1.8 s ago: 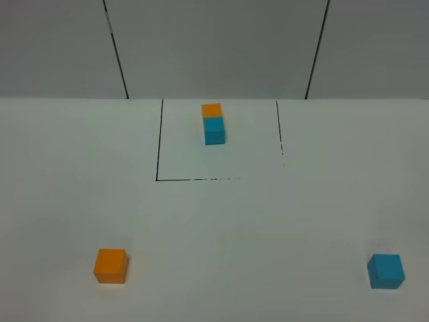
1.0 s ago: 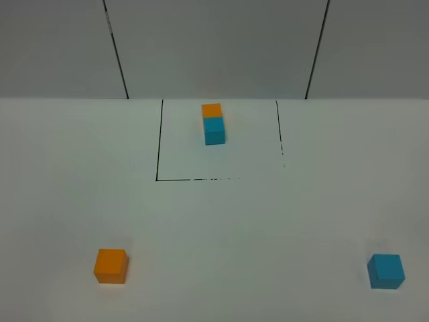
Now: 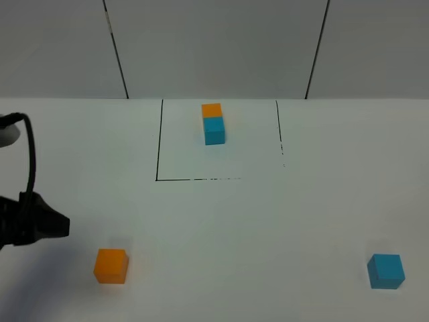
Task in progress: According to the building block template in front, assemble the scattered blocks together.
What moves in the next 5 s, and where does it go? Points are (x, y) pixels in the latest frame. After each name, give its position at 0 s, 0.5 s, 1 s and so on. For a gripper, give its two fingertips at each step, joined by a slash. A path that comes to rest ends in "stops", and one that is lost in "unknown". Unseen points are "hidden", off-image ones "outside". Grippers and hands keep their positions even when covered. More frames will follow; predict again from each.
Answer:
orange cube: (111, 266) (111, 266) (111, 266) (111, 266) (111, 266) (111, 266) (110, 268) (118, 264) (157, 236) (196, 208) (217, 212)
left gripper: (9, 236)/(67, 229) (51, 244)/(110, 244) (65, 250)/(122, 250) (78, 256)/(134, 256) (81, 272)/(134, 274) (87, 280)/(137, 282) (92, 282)/(129, 284) (104, 278)/(132, 282) (149, 241)/(164, 256) (194, 204)/(196, 230) (215, 208)/(215, 235)

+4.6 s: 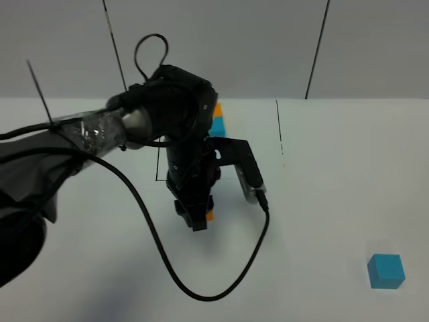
orange cube: (201, 205) (219, 213) (237, 222) (255, 230) stops
left gripper: (199, 200)/(200, 227) (217, 209)/(217, 236) (234, 218)/(234, 245) (252, 226)/(251, 255) (252, 229)/(252, 257) (252, 229)/(251, 258) (252, 221)/(249, 262) (249, 181)/(248, 224) (131, 126)/(159, 155) (38, 178)/(71, 193) (0, 223)/(31, 231)

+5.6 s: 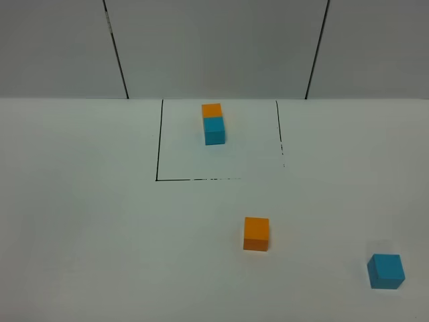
blue cube: (386, 271) (386, 271) (386, 271) (386, 271) (386, 271) (386, 271) (386, 271) (386, 271) (386, 271) (386, 271) (369, 257)
right gripper: outside outside outside outside outside outside (367, 279)/(418, 269) (354, 282)/(403, 271) (356, 280)/(401, 270) (365, 281)/(399, 272) (356, 272)/(379, 258)

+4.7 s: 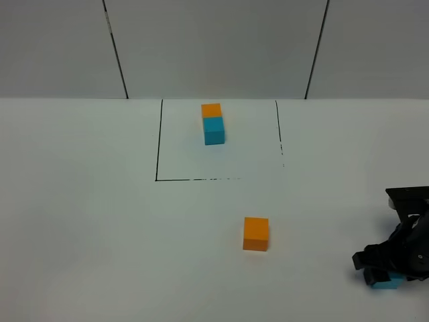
blue cube: (386, 271) (360, 249) (334, 226) (311, 220) (293, 233) (284, 239) (284, 237) (283, 235) (280, 235) (277, 236) (273, 237)
right gripper: (368, 282)/(398, 273) (349, 266)/(368, 250) (331, 251)/(337, 227) (312, 248)/(312, 220) (295, 261)/(295, 232) (287, 268)/(287, 239) (289, 267)/(288, 238) (289, 265)/(288, 236) (287, 266)/(286, 237) (284, 267)/(284, 238) (278, 265)/(281, 233)

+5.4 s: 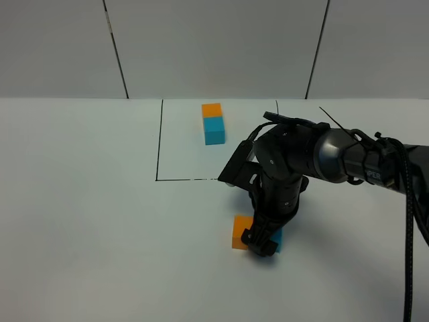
blue cube: (269, 235) (269, 235) (269, 235) (269, 235) (269, 235) (269, 235) (269, 235) hidden hidden (269, 235) (258, 228)
right gripper: (265, 254)/(280, 213) (276, 171)/(324, 151) (377, 142)/(428, 135) (387, 191)/(428, 176) (362, 238)/(384, 202) (326, 256)/(340, 212) (291, 265)/(302, 219) (268, 267)/(279, 222) (261, 266)/(271, 221) (256, 268)/(264, 230) (241, 250)/(255, 227)

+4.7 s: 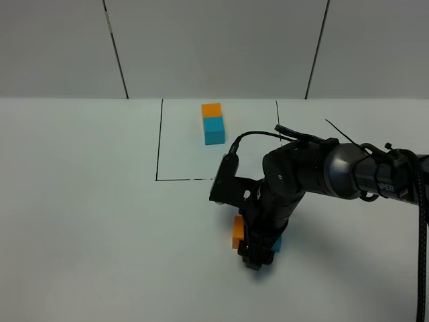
orange cube: (245, 233) hidden hidden hidden hidden (235, 212) stops
blue cube: (269, 235) (249, 222) (228, 210) (237, 221) (240, 229) (237, 232) stops
right gripper: (253, 267)/(260, 236) (233, 237)/(251, 219) (213, 207)/(242, 202) (222, 214)/(252, 214) (226, 223)/(255, 223) (218, 227)/(255, 227) (198, 210)/(260, 214) (275, 126)/(343, 144) outside outside outside

